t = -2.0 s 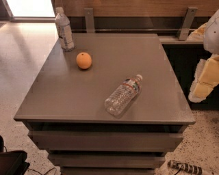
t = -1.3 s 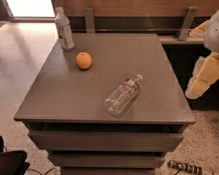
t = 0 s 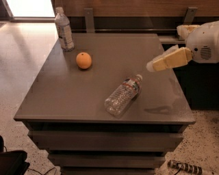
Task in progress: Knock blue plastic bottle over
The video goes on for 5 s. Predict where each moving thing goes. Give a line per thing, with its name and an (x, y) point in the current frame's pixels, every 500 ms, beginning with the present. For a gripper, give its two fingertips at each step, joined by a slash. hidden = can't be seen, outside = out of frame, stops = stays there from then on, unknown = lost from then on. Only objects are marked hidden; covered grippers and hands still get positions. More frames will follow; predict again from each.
robot gripper: (149, 67)/(179, 28) (138, 59)/(172, 28) (128, 58)/(166, 27) (114, 53)/(155, 25) (96, 43)/(137, 18) (82, 35)/(120, 14) (69, 30)/(105, 12) (64, 29)/(100, 13) (59, 27)/(95, 14) (55, 26)/(92, 15) (55, 27)/(91, 15)

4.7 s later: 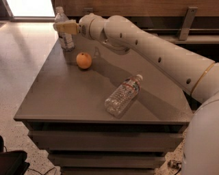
blue-tinted plastic bottle with white label: (64, 30) (64, 30) (64, 30) (64, 30) (64, 30) (65, 30) (65, 30) (65, 29) (67, 28) (72, 25) (78, 24)
robot gripper: (55, 26)/(91, 15) (56, 28)/(91, 15) (54, 30)/(87, 17) (53, 30)/(85, 16) (54, 28)/(80, 16) (56, 26)/(73, 17) (57, 24)/(67, 17) (57, 24)/(67, 17) (59, 22)/(69, 15) (63, 19)/(72, 13) (68, 18)/(77, 12)

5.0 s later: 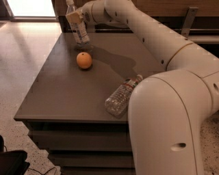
blue-tinted plastic bottle with white label: (78, 24) (86, 26) (93, 27) (97, 26) (94, 28) (87, 33) (83, 37) (81, 40) (83, 43) (84, 46) (84, 46)
robot gripper: (68, 18)/(77, 12) (76, 21)/(85, 15) (82, 22)/(90, 15) (86, 21)/(94, 15) (83, 24)/(90, 17) (76, 28)/(83, 22) (71, 33)/(78, 27) (69, 38)/(75, 31) (70, 43)/(76, 36) (71, 46)/(76, 39) (71, 47)/(76, 39)

